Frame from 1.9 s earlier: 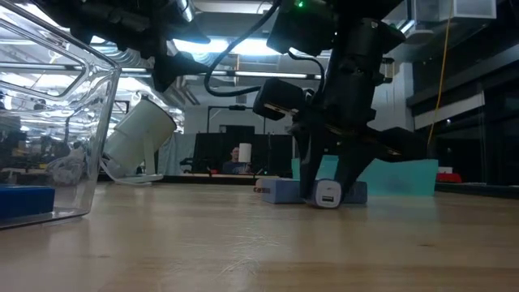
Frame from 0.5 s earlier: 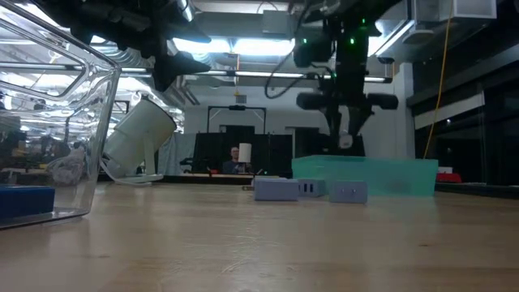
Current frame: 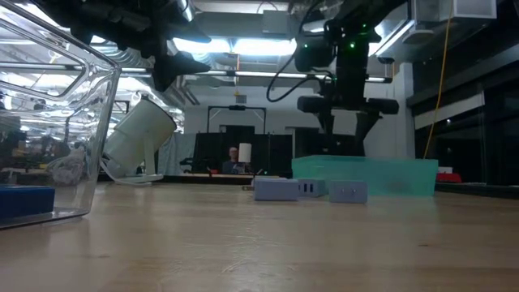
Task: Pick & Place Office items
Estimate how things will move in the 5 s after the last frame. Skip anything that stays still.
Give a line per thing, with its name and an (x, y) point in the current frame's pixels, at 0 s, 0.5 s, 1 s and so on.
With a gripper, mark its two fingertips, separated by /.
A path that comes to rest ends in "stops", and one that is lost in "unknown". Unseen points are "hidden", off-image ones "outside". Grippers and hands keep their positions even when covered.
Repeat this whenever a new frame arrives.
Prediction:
lavender wall charger: (348, 191) (348, 191) (348, 191) (348, 191) (355, 192) (364, 192) (324, 154) (298, 90) (330, 121) hidden hidden
robot's left gripper: (210, 69)/(211, 44) (210, 69)/(211, 44) (210, 68)/(210, 42) (208, 66)/(207, 39) (208, 66)/(207, 38) (208, 66)/(207, 38) (208, 67)/(208, 39) (209, 67)/(208, 39) (209, 67)/(209, 41) (210, 71)/(211, 45) (207, 90)/(211, 66)
robot's right gripper: (329, 147)/(356, 147) (281, 99)/(310, 114) (307, 154)/(349, 163) (314, 164)/(360, 169) (323, 184)/(375, 190) (342, 199)/(380, 202) (287, 147)/(316, 160) (286, 89)/(305, 100) (324, 127)/(342, 130) (325, 162)/(348, 163) (308, 133)/(332, 140)

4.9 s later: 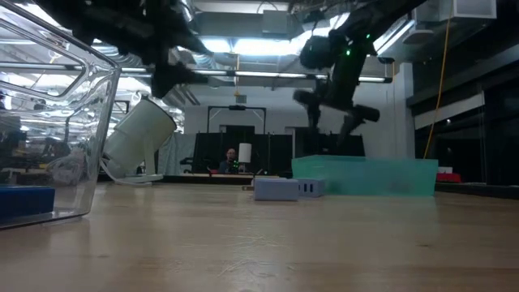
lavender wall charger: (277, 190) (277, 190) (277, 190) (269, 189) (271, 189) (276, 190) (272, 189) (272, 189) (274, 189) (317, 129) (337, 96)
robot's left gripper: (210, 79)/(213, 55) (232, 123)/(236, 106) (263, 177)/(267, 173) (274, 152)/(280, 147) (261, 176)/(263, 174) (271, 187)/(276, 185) (283, 157)/(289, 154) (268, 181)/(273, 181) (262, 201)/(267, 201) (322, 132)/(332, 119) (341, 101)/(349, 88)
robot's right gripper: (312, 141)/(339, 146) (306, 89)/(325, 101) (311, 82)/(328, 94) (308, 79)/(325, 92) (309, 79)/(325, 92) (308, 78)/(324, 92) (308, 78)/(324, 91) (307, 77)/(323, 91) (307, 77)/(323, 91) (298, 31)/(309, 49) outside/(371, 8)

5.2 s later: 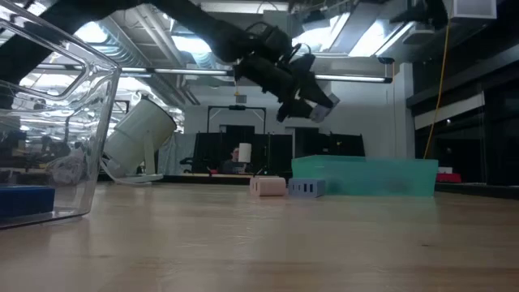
lavender wall charger: (324, 108) (326, 135) hidden hidden hidden hidden hidden hidden hidden hidden hidden
pink USB charger: (268, 187) (268, 187) (268, 187) (268, 187) (268, 187) (267, 187) (277, 172) (303, 134) (322, 127) (332, 165) hidden
robot's left gripper: (325, 116)/(333, 106) (328, 142)/(335, 132) (329, 126)/(340, 106) (278, 140)/(286, 132) (265, 167)/(277, 163) (258, 182)/(274, 180) (256, 199)/(271, 199) (308, 142)/(319, 128) (323, 128)/(332, 114) (320, 154)/(336, 134) (320, 143)/(335, 121)

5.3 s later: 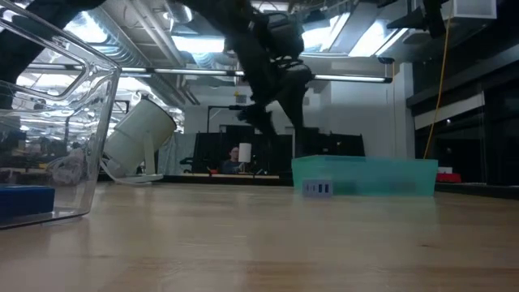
blue-grey four-port charger: (317, 188) (317, 188) (317, 188) (316, 188) (315, 188) (311, 189) (307, 181) (320, 132) (328, 122) (335, 131) (344, 162)
robot's left gripper: (281, 144)/(302, 133) (271, 167)/(306, 157) (285, 188)/(323, 176) (294, 207)/(335, 193) (289, 213)/(323, 204) (292, 214)/(319, 208) (281, 193)/(311, 186) (310, 127)/(334, 114) (309, 125)/(324, 113) (332, 136)/(344, 121) (342, 142)/(357, 116)
robot's right gripper: (376, 8)/(386, 28) (370, 8)/(378, 29) (370, 2)/(375, 26) outside/(373, 25) (356, 5)/(360, 31) outside/(354, 21) outside/(354, 19) outside/(353, 15) stops

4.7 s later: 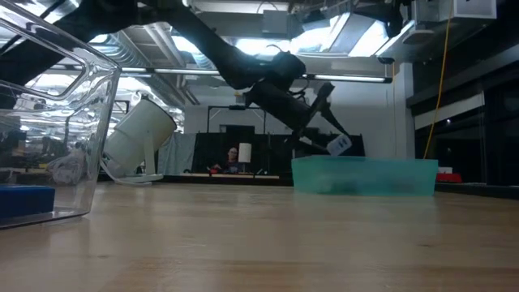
blue-grey four-port charger: (339, 145) (347, 174) (350, 185) stops
robot's left gripper: (334, 153)/(348, 135) (355, 110)/(363, 82) outside outside outside (145, 38)/(143, 11) (139, 76)/(140, 52) (135, 95)/(139, 81) (115, 74)/(94, 48) (112, 85)/(92, 60) (111, 86)/(92, 59)
robot's right gripper: outside/(351, 13) outside/(351, 13) outside outside outside (418, 4)/(405, 38) (414, 12)/(403, 46) (429, 148)/(451, 163) (403, 102)/(413, 115) (405, 121)/(416, 132) (402, 114)/(408, 125)

